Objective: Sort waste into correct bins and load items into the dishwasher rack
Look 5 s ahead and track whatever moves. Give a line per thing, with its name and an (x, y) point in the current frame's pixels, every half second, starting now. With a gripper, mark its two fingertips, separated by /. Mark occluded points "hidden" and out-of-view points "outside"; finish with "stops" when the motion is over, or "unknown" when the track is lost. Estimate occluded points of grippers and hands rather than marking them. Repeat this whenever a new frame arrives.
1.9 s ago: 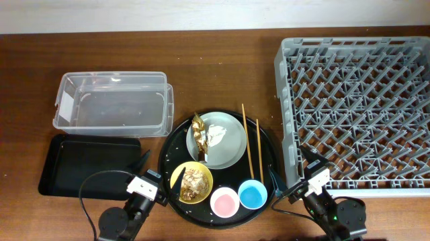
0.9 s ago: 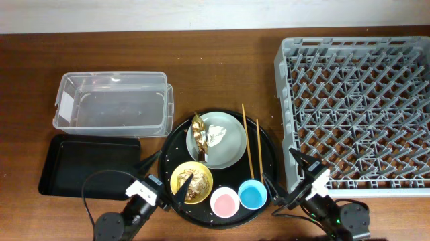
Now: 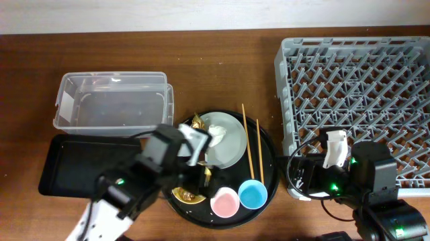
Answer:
blue cup: (253, 194) (253, 194) (234, 151) (266, 152) (298, 153) (330, 154) (308, 155) hidden hidden hidden hidden
pink cup: (224, 202) (224, 202) (224, 202) (224, 202) (224, 202) (224, 202) (224, 202) (224, 201) (219, 178) (211, 148) (212, 154)
robot's left gripper: (196, 164)/(226, 177) (239, 176)/(255, 188) (223, 145)/(223, 145) (218, 145)/(218, 145) (225, 140)/(224, 154) (197, 147)/(220, 151) (196, 147)/(219, 151) (203, 186)/(224, 195) (215, 173)/(215, 173) (199, 141)/(199, 141) (204, 149)/(204, 149)
robot's right gripper: (277, 158)/(306, 156) (276, 160)/(304, 160) (276, 155)/(304, 148) (257, 180)/(265, 151) (240, 177)/(244, 160) (323, 165)/(341, 171) (309, 138)/(335, 144) (282, 154)/(312, 155) (283, 156)/(312, 156) (217, 180)/(228, 153) (214, 186)/(219, 150)

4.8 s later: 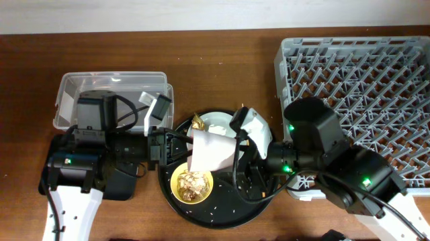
pink cup: (212, 151) (213, 158) (241, 154) (341, 140) (335, 146) (333, 154) stops
yellow bowl: (191, 183) (191, 183) (191, 183) (191, 183) (191, 183) (191, 183) (191, 183) (190, 181) (161, 162) (124, 157) (107, 153)
food scraps: (192, 184) (192, 184) (192, 184) (192, 184) (192, 184) (192, 184) (192, 184) hidden hidden (117, 166) (107, 176)
robot's left gripper: (203, 146)/(203, 146) (204, 151)/(204, 151) (195, 143)/(207, 150) (181, 148)/(202, 150) (180, 148)/(202, 151) (180, 149)/(202, 152) (174, 171)/(203, 178) (204, 186)/(213, 189) (172, 164)/(172, 164) (127, 148)/(127, 148) (106, 143)/(106, 143)
robot's right gripper: (214, 174)/(229, 145) (212, 181)/(214, 146) (233, 169)/(243, 150) (343, 150)/(366, 156) (322, 141)/(345, 149) (325, 139)/(356, 150) (309, 131)/(343, 133) (304, 135)/(336, 138) stops

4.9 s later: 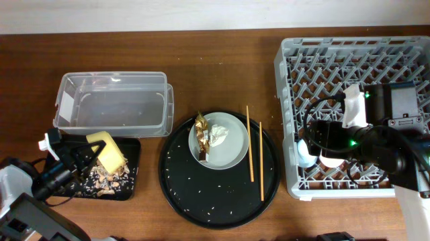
yellow bowl: (106, 152) (108, 157) (110, 163) (112, 168) (157, 180) (202, 191) stops
gold wrapper: (202, 137) (202, 137) (202, 137) (202, 137) (202, 137) (202, 137) (202, 133) (199, 123) (142, 99) (138, 96) (138, 96)
crumpled white tissue: (218, 135) (218, 135) (218, 135) (218, 135) (218, 135) (218, 135) (219, 137) (221, 138) (221, 138) (221, 138) (137, 92)
robot's left gripper: (105, 142)/(105, 142) (111, 147)/(111, 147) (112, 147)/(112, 147) (128, 166)/(128, 166) (193, 182)/(193, 182) (209, 195)/(224, 200) (193, 136)/(211, 140) (200, 132)/(200, 132) (148, 92)/(165, 85) (221, 134)/(228, 139) (124, 74)/(150, 71)

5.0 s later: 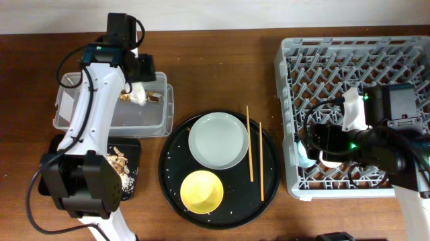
yellow bowl: (202, 191) (202, 191) (202, 191) (202, 191) (202, 191) (202, 191) (202, 191) (202, 191) (249, 161) (361, 82) (320, 88)
crumpled white tissue: (137, 92) (138, 101) (139, 105) stops
robot's left gripper: (124, 74)/(150, 71) (94, 105)/(141, 104) (85, 101)/(134, 100) (121, 155)/(159, 159) (130, 151)/(165, 156) stops
robot's right gripper: (303, 140)/(339, 143) (302, 141)/(340, 144) (302, 140)/(340, 144) (302, 141)/(340, 144) (302, 141)/(340, 144) (300, 145)/(334, 151) (316, 151)/(341, 161) (237, 166)/(250, 162) (234, 179)/(235, 179) (371, 95)/(371, 95) (330, 88)/(330, 88)

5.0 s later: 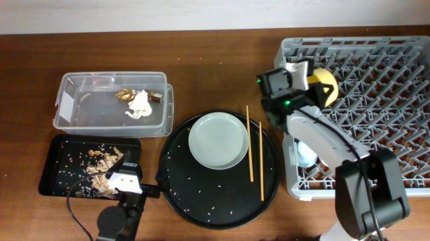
yellow bowl: (320, 88) hidden (310, 105) (310, 105) (310, 105) hidden (310, 104) (310, 104) hidden hidden (305, 104)
grey plate: (218, 141) (218, 141) (218, 141) (207, 155) (363, 63) hidden (327, 84) stops
wooden chopstick: (249, 143) (249, 143) (249, 143) (249, 143) (249, 143) (249, 143) (249, 143) (248, 144) (278, 97) hidden hidden
robot's right gripper: (330, 88)/(330, 88) (277, 105)/(299, 98) (232, 162)/(247, 166) (234, 161)/(234, 161) (385, 88)/(385, 88) (352, 91)/(359, 90) (302, 96)/(318, 91) (241, 158)/(253, 156) (268, 121)/(269, 121) (292, 105)/(300, 104) (256, 141)/(271, 138)

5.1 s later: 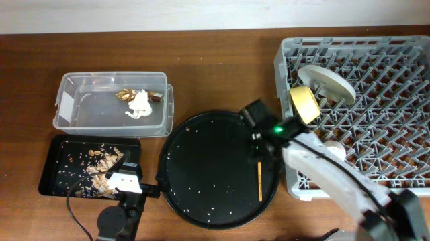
wooden chopstick: (259, 161) (273, 137) (295, 96) (301, 90) (301, 91) (302, 96) (293, 108) (266, 155) (210, 204) (206, 205) (273, 144)
robot's right gripper: (252, 152)/(266, 149) (259, 161)/(259, 161) (298, 97)/(298, 97) (312, 90)/(313, 90) (293, 102)/(293, 102) (303, 98)/(305, 98) (311, 94)/(319, 93) (291, 93)/(309, 87) (225, 171)/(238, 161) (194, 198)/(206, 195) (235, 151)/(235, 151)

